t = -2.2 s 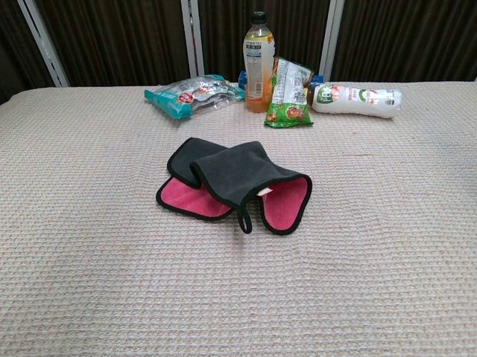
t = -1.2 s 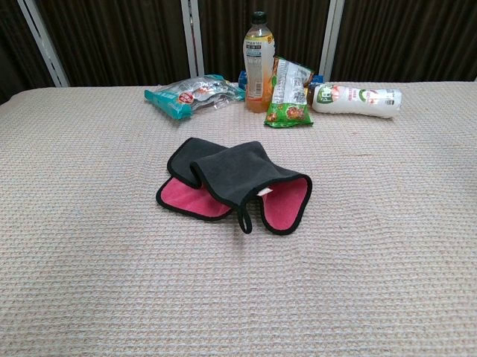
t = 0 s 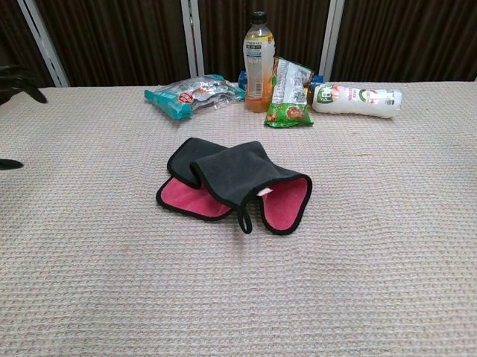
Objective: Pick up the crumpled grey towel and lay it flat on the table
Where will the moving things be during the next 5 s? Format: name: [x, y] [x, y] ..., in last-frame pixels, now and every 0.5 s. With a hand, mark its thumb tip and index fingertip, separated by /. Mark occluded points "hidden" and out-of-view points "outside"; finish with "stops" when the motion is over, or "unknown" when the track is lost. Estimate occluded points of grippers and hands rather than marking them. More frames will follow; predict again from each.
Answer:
left robot hand: [22, 164]/[45, 102] [114, 167]/[138, 114] [167, 170]/[192, 116] [186, 167]/[212, 117] [183, 162]/[208, 113] [171, 172]/[197, 126] [169, 175]/[194, 131] [176, 168]/[196, 129] [187, 161]/[203, 128] [191, 163]/[210, 135] [186, 160]/[199, 142]

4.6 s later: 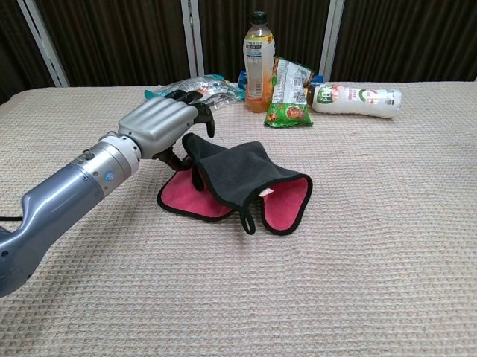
grey and pink towel: [236, 182] [235, 182] [234, 181] [233, 176] [249, 158] [296, 123] [349, 88] [341, 72] [332, 69] [358, 71] [358, 71]
left robot hand: [191, 164]/[211, 137] [185, 159]/[196, 143] [184, 150]/[189, 140] [210, 119]/[216, 109] [260, 73]/[267, 64] [316, 27]/[323, 19] outside outside outside outside outside
right robot hand: outside outside outside outside outside outside [471, 127]/[471, 72] [474, 129]/[475, 74] [446, 127]/[443, 73] [391, 132]/[389, 79] [361, 141]/[371, 91]

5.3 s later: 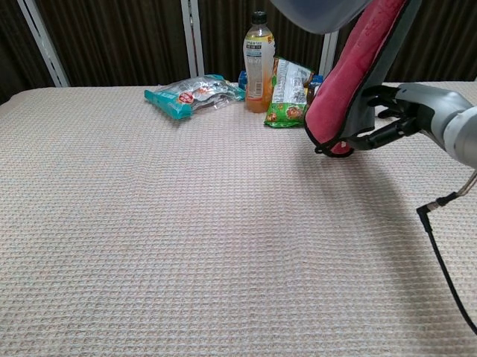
grey and pink towel: [355, 72] [355, 72] [348, 73] [345, 73] [341, 72] [337, 72] [336, 71] [338, 72] [331, 73] [316, 83] [300, 91]
left robot hand: outside outside outside outside outside outside outside outside outside [271, 6]/[274, 1] [249, 15]/[253, 10]
right robot hand: [346, 141]/[362, 93] [342, 134]/[361, 96] [352, 129]/[371, 91] [346, 135]/[370, 99] [362, 128]/[390, 93] [390, 110]/[412, 80] [404, 109]/[411, 91] [412, 98]/[412, 88] [429, 75]/[430, 64] [415, 70]/[416, 59] [387, 66]/[389, 55]

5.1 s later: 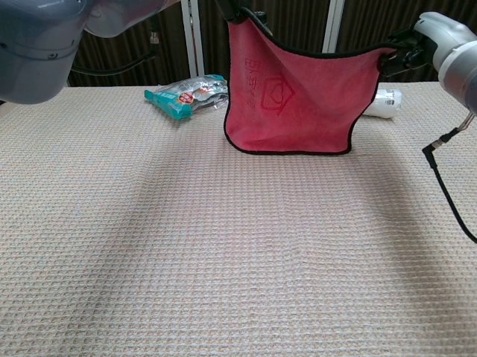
grey and pink towel: [296, 92] [292, 87] [290, 80] [289, 84] [291, 107] [290, 137] [290, 162] [291, 182] [291, 192] [288, 199] [285, 206]
left robot hand: [241, 18]/[245, 13] [238, 15]/[242, 10] [235, 5]/[239, 2] [232, 15]/[237, 11] [216, 68]/[220, 59] [198, 115]/[199, 105] [194, 149]/[193, 139] [196, 182]/[195, 171] [200, 207]/[197, 196] [193, 218]/[193, 209] [182, 235]/[193, 211]
right robot hand: [380, 65]/[382, 54] [365, 35]/[367, 25] [361, 13]/[362, 4] [368, 25]/[369, 15] [383, 72]/[380, 61] [392, 122]/[389, 109] [398, 164]/[395, 151] [404, 202]/[402, 189] [406, 223]/[407, 209] [406, 246]/[394, 216] [417, 266]/[394, 215]

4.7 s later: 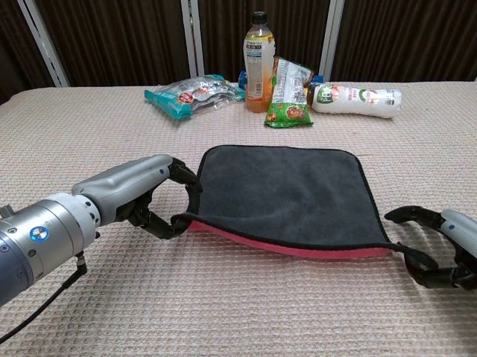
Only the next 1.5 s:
grey and pink towel: [287, 202] [284, 209] stops
left robot hand: [189, 222]/[192, 213] [177, 243]/[195, 210] [136, 224]/[160, 169] [112, 212]/[139, 145]
right robot hand: [408, 257]/[385, 216] [423, 272]/[399, 213] [453, 259]/[427, 193] [470, 251]/[443, 181]

